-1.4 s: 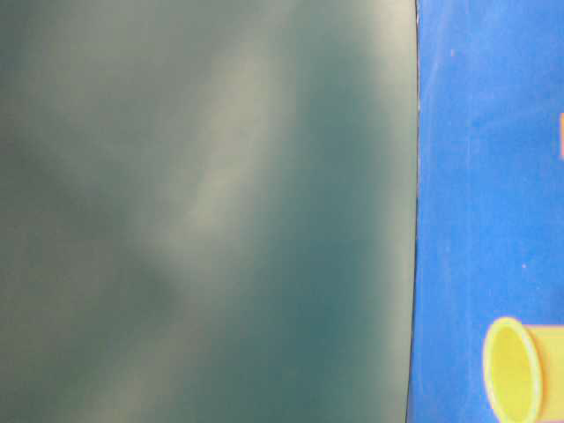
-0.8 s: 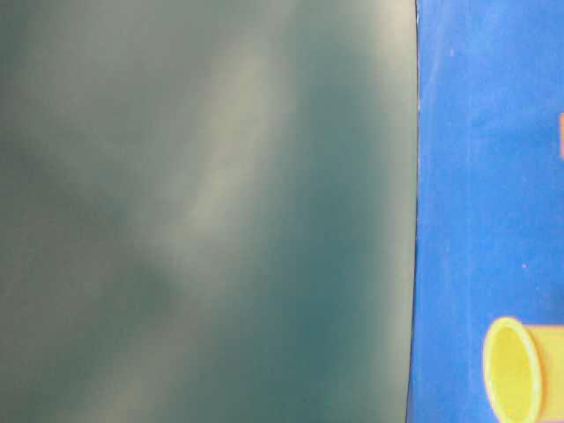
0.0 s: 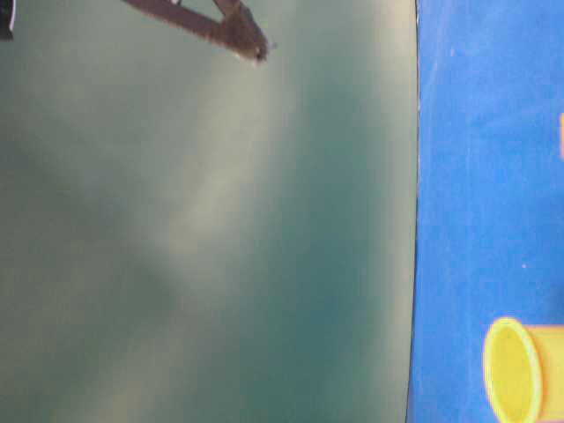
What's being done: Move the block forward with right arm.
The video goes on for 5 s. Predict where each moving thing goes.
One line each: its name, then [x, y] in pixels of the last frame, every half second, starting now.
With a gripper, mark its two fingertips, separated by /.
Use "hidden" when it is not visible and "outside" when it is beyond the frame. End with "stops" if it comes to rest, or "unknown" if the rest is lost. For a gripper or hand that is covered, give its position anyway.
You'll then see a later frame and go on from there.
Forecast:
orange block: [562, 136] [562, 136] [562, 136] [562, 136] [562, 136] [562, 136] [559, 136] [552, 138] [544, 140] [462, 117] [328, 75]
black robot gripper: [262, 60]/[265, 51] [302, 102]/[304, 93] [406, 122]/[409, 112] [524, 128]/[524, 117] [562, 132]/[562, 124] [562, 135]/[562, 129] [562, 137]/[562, 133] [562, 140]/[560, 137] [562, 142]/[556, 140] [481, 117]/[473, 120] [344, 73]/[333, 84]

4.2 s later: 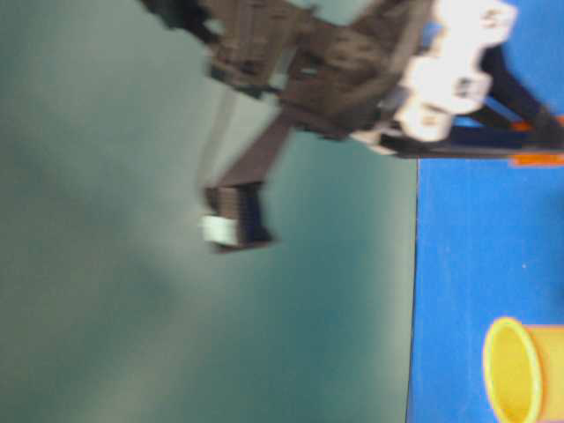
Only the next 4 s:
orange block: [541, 141] [407, 100] [274, 58] [183, 26] [89, 10] hidden hidden hidden hidden
black robot gripper: [562, 143]/[555, 141] [425, 99]/[416, 105] [288, 55]/[276, 69] [192, 19]/[181, 39] outside outside outside outside outside

